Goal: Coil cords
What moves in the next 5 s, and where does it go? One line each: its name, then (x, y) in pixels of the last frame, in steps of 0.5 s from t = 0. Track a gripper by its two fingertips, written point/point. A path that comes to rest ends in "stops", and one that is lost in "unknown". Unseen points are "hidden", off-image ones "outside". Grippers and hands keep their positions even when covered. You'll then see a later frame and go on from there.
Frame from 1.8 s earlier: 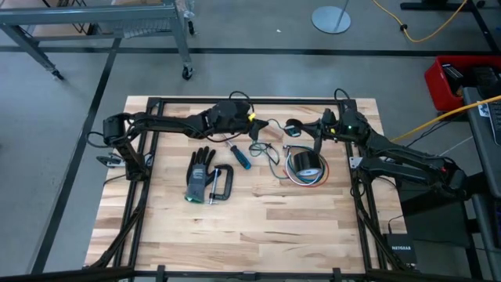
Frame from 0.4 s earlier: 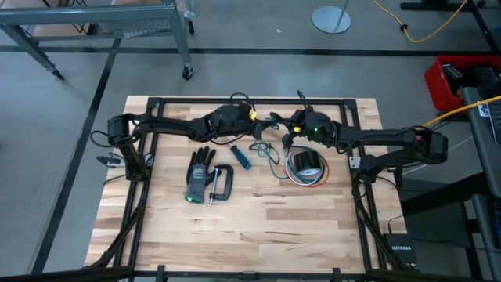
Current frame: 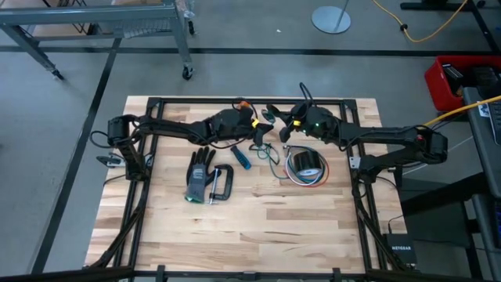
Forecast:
small black wire spool: (268, 115) (266, 112) (273, 111) (278, 107) (281, 105) (282, 109) (287, 127) (287, 135) (286, 120) (284, 111) (285, 108)
thin green wire: (269, 154) (271, 152) (272, 151) (276, 149) (277, 148) (277, 149) (281, 154) (292, 163) (288, 156) (283, 144) (289, 140)
robot's left gripper: (273, 127)/(273, 127) (273, 130)/(273, 130) (273, 131)/(273, 132) (272, 134)/(273, 139) (271, 137)/(272, 138) (270, 137)/(270, 137) (262, 130)/(262, 130) (262, 129)/(262, 129) (270, 145)/(271, 146) (279, 136)/(280, 144) (281, 144)/(283, 151)
robot's right gripper: (277, 112)/(277, 112) (275, 108)/(275, 108) (282, 108)/(282, 108) (286, 106)/(286, 106) (289, 104)/(289, 104) (290, 108)/(290, 108) (296, 125)/(296, 125) (291, 136)/(291, 136) (292, 117)/(292, 117) (290, 109)/(290, 109) (292, 106)/(292, 106)

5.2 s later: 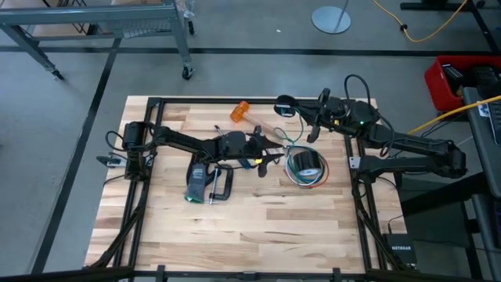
small black wire spool: (286, 107) (281, 104) (277, 101) (277, 97) (297, 88) (315, 82) (328, 80) (341, 79) (333, 90) (318, 102) (297, 102)
thin green wire: (292, 139) (288, 138) (283, 136) (281, 135) (287, 132) (293, 131) (298, 134) (303, 137) (316, 144) (316, 150) (308, 149)
robot's left gripper: (283, 145)/(284, 153) (283, 144)/(284, 151) (283, 144)/(284, 151) (283, 146)/(284, 151) (280, 151)/(280, 151) (275, 157)/(275, 157) (268, 167)/(268, 167) (268, 162)/(270, 167) (267, 156)/(270, 162) (283, 136)/(285, 143) (284, 141)/(285, 149)
robot's right gripper: (293, 104)/(293, 104) (296, 100)/(296, 99) (285, 97)/(285, 97) (280, 96)/(280, 96) (301, 87)/(301, 87) (332, 79)/(332, 79) (350, 78)/(350, 78) (352, 79)/(352, 79) (341, 90)/(341, 90) (326, 100)/(326, 100) (304, 99)/(304, 99)

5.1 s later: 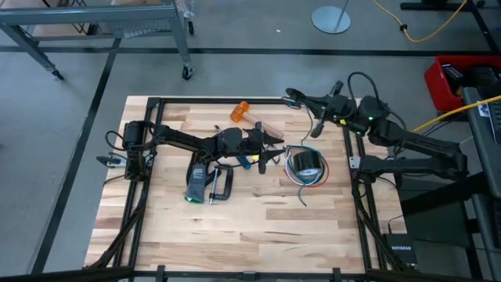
small black wire spool: (292, 101) (275, 103) (275, 103) (274, 105) (274, 105) (280, 106) (305, 110) (316, 128) (312, 134) (304, 140) (300, 142)
robot's left gripper: (284, 141)/(285, 150) (284, 141)/(285, 149) (284, 137)/(286, 145) (299, 140)/(301, 148) (304, 142)/(304, 147) (303, 146)/(303, 146) (298, 148)/(298, 148) (293, 131)/(293, 131) (291, 121)/(291, 121) (287, 122)/(287, 122) (283, 118)/(283, 118)
robot's right gripper: (300, 97)/(300, 97) (283, 99)/(283, 99) (283, 98)/(283, 98) (281, 101)/(281, 101) (282, 101)/(282, 101) (285, 101)/(285, 101) (314, 105)/(314, 105) (323, 126)/(323, 126) (320, 134)/(320, 134) (311, 138)/(311, 138) (306, 138)/(306, 138)

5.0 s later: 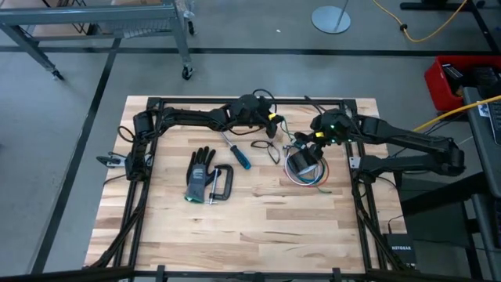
small black wire spool: (300, 142) (295, 143) (297, 128) (293, 118) (289, 119) (285, 120) (289, 117) (296, 114) (302, 110) (299, 107) (295, 106)
robot's left gripper: (283, 118)/(283, 118) (284, 119)/(284, 119) (285, 121)/(285, 121) (289, 125)/(289, 125) (290, 122)/(290, 122) (293, 121)/(293, 121) (293, 131)/(293, 131) (289, 133)/(289, 133) (293, 128)/(294, 129) (296, 136)/(296, 138) (296, 132)/(297, 141)
robot's right gripper: (306, 138)/(306, 138) (301, 139)/(301, 139) (303, 125)/(303, 125) (300, 116)/(300, 116) (300, 123)/(300, 123) (293, 122)/(293, 122) (292, 106)/(292, 106) (300, 105)/(300, 105) (311, 108)/(311, 108) (307, 107)/(307, 107) (305, 106)/(305, 106)

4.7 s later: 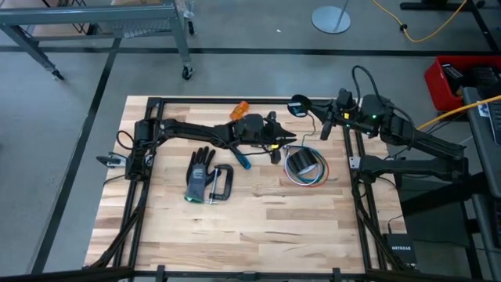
small black wire spool: (298, 106) (294, 106) (289, 106) (287, 105) (287, 106) (287, 105) (285, 106) (299, 118) (313, 130) (321, 137) (320, 136)
thin green wire: (309, 143) (305, 141) (301, 139) (298, 138) (300, 137) (300, 137) (303, 136) (301, 136) (299, 136) stops
robot's left gripper: (296, 135)/(296, 139) (297, 130)/(298, 139) (297, 130)/(299, 138) (297, 132)/(299, 139) (300, 135)/(300, 137) (300, 136)/(301, 140) (301, 137)/(301, 137) (296, 140)/(296, 140) (292, 134)/(292, 134) (291, 132)/(291, 132) (290, 127)/(290, 127)
robot's right gripper: (306, 105)/(306, 105) (303, 106)/(303, 106) (296, 103)/(296, 103) (294, 103)/(294, 103) (294, 103)/(294, 103) (294, 103)/(294, 103) (292, 104)/(292, 104) (310, 111)/(310, 111) (326, 128)/(326, 128) (330, 131)/(330, 131) (327, 134)/(327, 134)

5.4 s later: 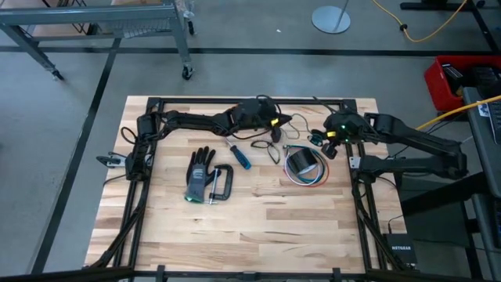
small black wire spool: (316, 139) (300, 128) (295, 121) (289, 114) (298, 111) (303, 114) (302, 114) (305, 114) (310, 122) (312, 136) (307, 141)
thin green wire: (296, 128) (291, 130) (290, 133) (290, 131) (293, 131) (295, 132) (295, 135) (296, 136) (292, 135) (285, 136) (283, 136)
robot's left gripper: (291, 118)/(291, 118) (298, 128)/(298, 128) (296, 140)/(296, 140) (294, 140)/(294, 140) (294, 132)/(294, 132) (295, 130)/(296, 133) (296, 134)/(297, 138) (294, 137)/(295, 140) (293, 138)/(293, 138) (287, 129)/(287, 129) (286, 127)/(286, 127)
robot's right gripper: (323, 135)/(323, 135) (306, 126)/(306, 126) (302, 118)/(302, 118) (295, 111)/(295, 111) (308, 109)/(308, 109) (311, 113)/(311, 113) (310, 112)/(310, 112) (313, 112)/(313, 112) (318, 116)/(318, 116) (321, 137)/(321, 137) (314, 138)/(314, 138)

